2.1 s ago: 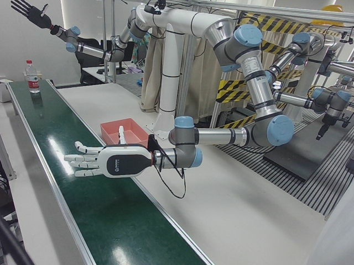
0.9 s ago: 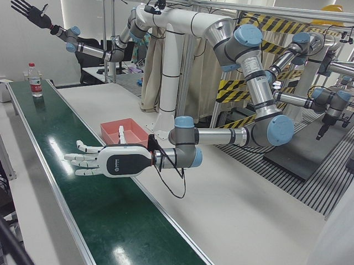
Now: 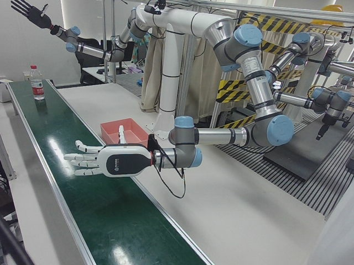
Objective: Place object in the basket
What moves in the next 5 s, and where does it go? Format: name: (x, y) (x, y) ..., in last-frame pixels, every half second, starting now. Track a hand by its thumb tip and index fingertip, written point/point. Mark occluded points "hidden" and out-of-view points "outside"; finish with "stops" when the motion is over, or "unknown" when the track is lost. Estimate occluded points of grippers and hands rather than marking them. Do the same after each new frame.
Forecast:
clear plastic bottle with red cap: (37, 83) (38, 85) (39, 86) (40, 88) (42, 90) (43, 91) (44, 93) (45, 95) (47, 97) (48, 98) (50, 100)

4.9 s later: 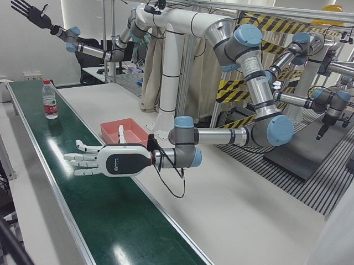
clear plastic bottle with red cap: (49, 100) (51, 102) (52, 104) (54, 107) (56, 109) (58, 111) (60, 114) (62, 117) (64, 120) (66, 123) (69, 127)
right white robot hand: (121, 126)/(77, 141) (121, 126)/(77, 141) (121, 126)/(77, 141) (121, 126)/(77, 141) (121, 126)/(77, 141) (113, 117)/(68, 129) (104, 109)/(60, 116) (98, 110)/(55, 117) (93, 115)/(51, 123) (88, 119)/(48, 127) (88, 118)/(50, 126)

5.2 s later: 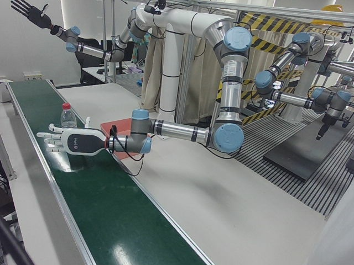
clear plastic bottle with red cap: (70, 128) (71, 130) (72, 131) (85, 119) (97, 106) (106, 97) (114, 94) (121, 90) (122, 103) (122, 123) (121, 142)
right white robot hand: (88, 118)/(51, 125) (85, 118)/(53, 123) (82, 118)/(56, 121) (93, 106)/(70, 107) (104, 94)/(83, 94) (113, 86)/(94, 86) (119, 84)/(102, 82) (126, 81)/(109, 79) (129, 77)/(110, 79) (130, 73)/(109, 80) (131, 69)/(107, 82)

